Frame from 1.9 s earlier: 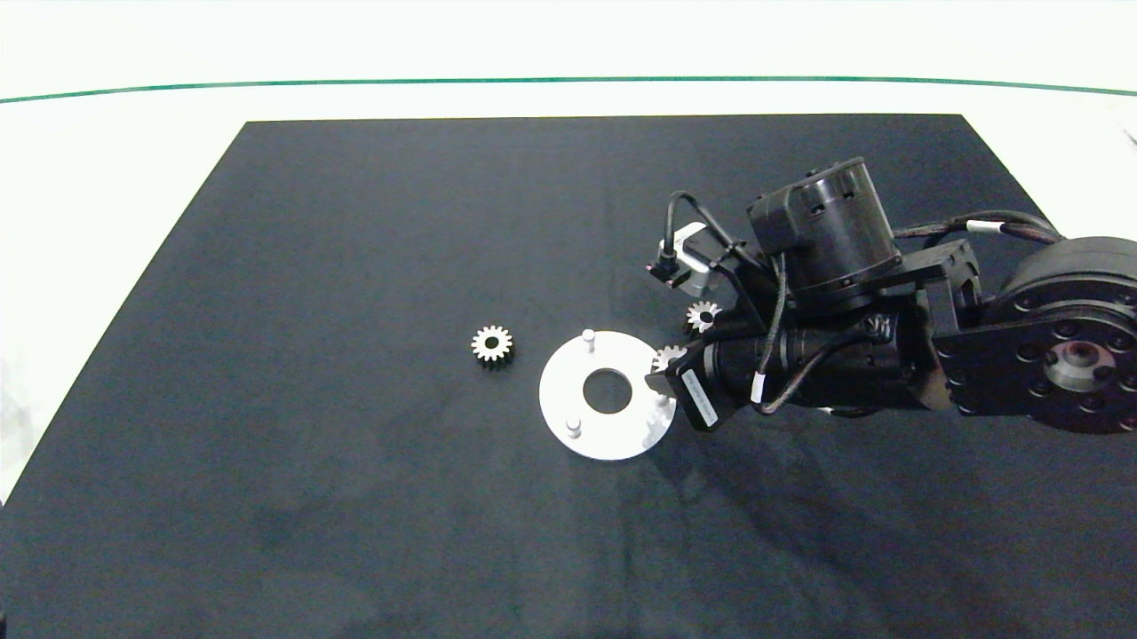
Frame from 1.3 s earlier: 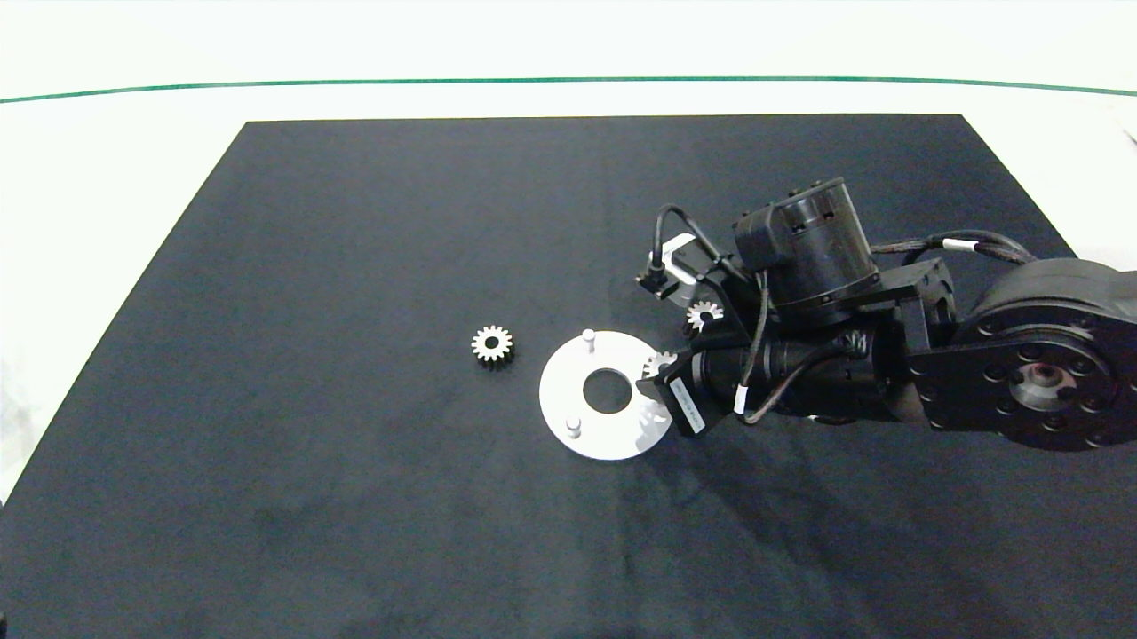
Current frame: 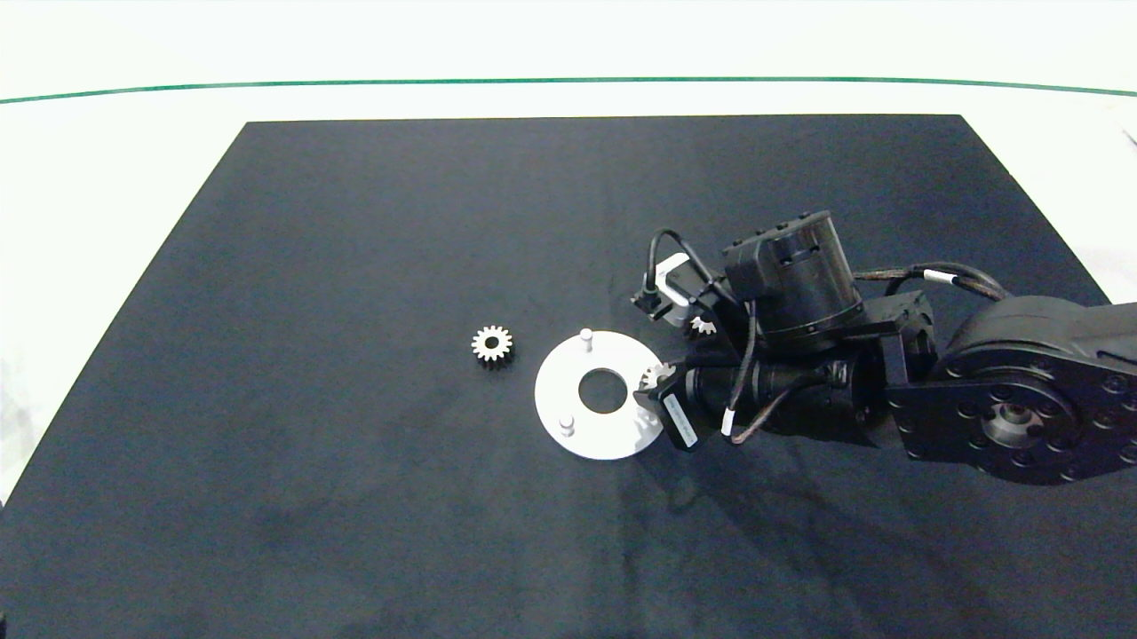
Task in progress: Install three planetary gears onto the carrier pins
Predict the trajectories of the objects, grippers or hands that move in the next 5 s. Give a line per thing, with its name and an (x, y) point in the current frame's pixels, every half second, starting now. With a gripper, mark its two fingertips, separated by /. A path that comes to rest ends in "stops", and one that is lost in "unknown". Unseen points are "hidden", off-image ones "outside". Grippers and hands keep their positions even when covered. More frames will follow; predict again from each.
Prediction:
small silver gear: (705, 321) (705, 321) (705, 321) (705, 321) (705, 321) (705, 321) hidden hidden hidden hidden (667, 290)
robot's right gripper: (620, 404)/(692, 349) (629, 389)/(703, 336) (673, 324)/(751, 287) (681, 320)/(756, 289) (679, 324)/(742, 297) (681, 322)/(734, 300) (687, 323)/(728, 306) (692, 323)/(722, 310) (698, 326)/(716, 318) (698, 313)/(710, 308) (654, 290)/(668, 283)

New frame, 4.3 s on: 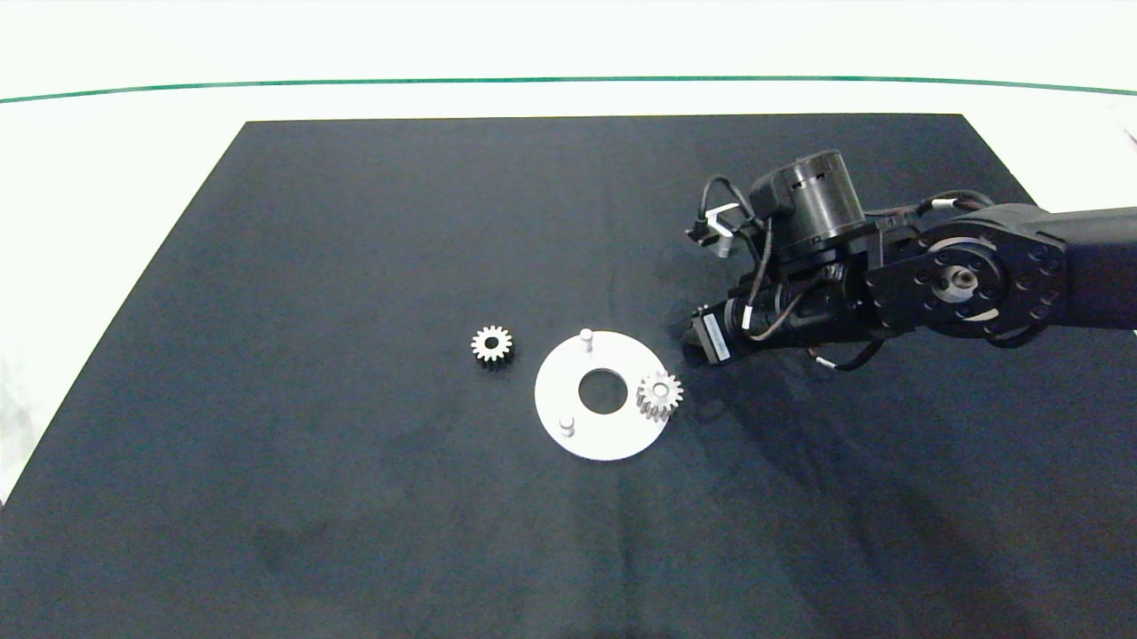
small silver gear: hidden (680, 289) (632, 292) (604, 301) (593, 309) (587, 316) (583, 324) stops
robot's right gripper: (703, 324)/(715, 318) (674, 292)/(688, 286) (620, 296)/(634, 289) (598, 307)/(611, 300) (587, 311)/(599, 304) (577, 322)/(590, 315) (575, 327)/(588, 320) (576, 328)/(588, 321) (580, 326)/(593, 319) (580, 327)/(593, 319) (546, 345)/(623, 302)

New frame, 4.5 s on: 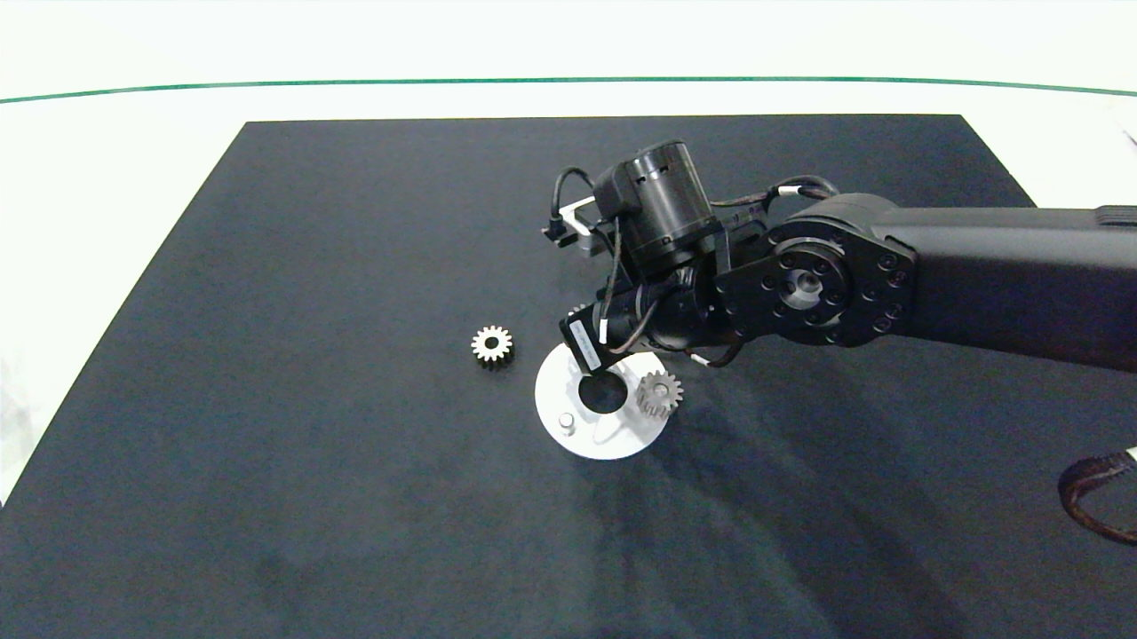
robot's left gripper: outside outside outside outside/(120, 564) (243, 391)/(345, 427) (366, 342)/(453, 380) (411, 314)/(490, 358) (451, 314)/(526, 358) (457, 316)/(526, 359) (461, 328)/(520, 363) (472, 327)/(519, 355)
robot's right gripper: (581, 326)/(593, 319) (546, 345)/(622, 302) (566, 330)/(648, 290) (750, 311)/(855, 267) (988, 362)/(1108, 301) (1031, 358)/outside (1055, 344)/outside (1069, 339)/outside (1061, 341)/outside stops

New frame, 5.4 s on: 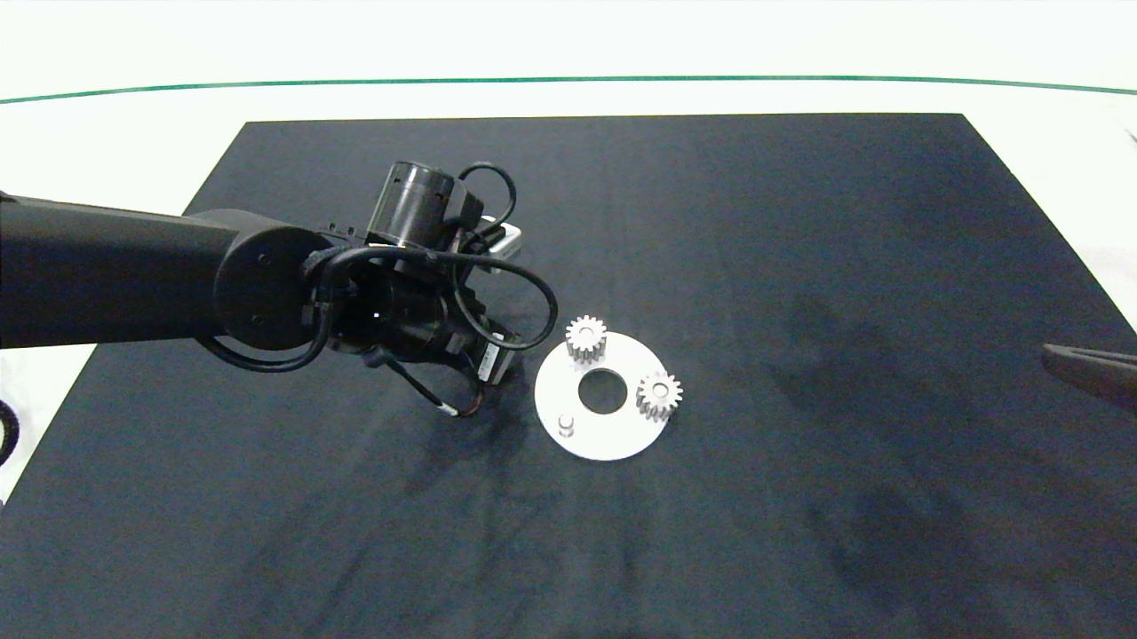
small silver gear: hidden hidden hidden (464, 350) (495, 366) (536, 396) (560, 408) (564, 416) hidden (563, 422) (563, 422)
robot's left gripper: (478, 332)/(516, 355) (483, 339)/(510, 355) (494, 347)/(509, 356) (457, 328)/(467, 333) (483, 384)/(492, 391) (532, 402)/(541, 410) (552, 408)/(560, 416) (561, 414)/(570, 422) (527, 384)/(604, 454) (528, 386)/(605, 456) (427, 351)/(511, 406)
robot's right gripper: (1055, 345)/outside (1057, 346)/outside (1058, 348)/outside (1066, 348)/outside (1088, 344)/outside (1097, 341)/outside (1097, 341)/outside (1096, 342)/outside (1097, 342)/outside (1096, 342)/outside (1123, 335)/outside

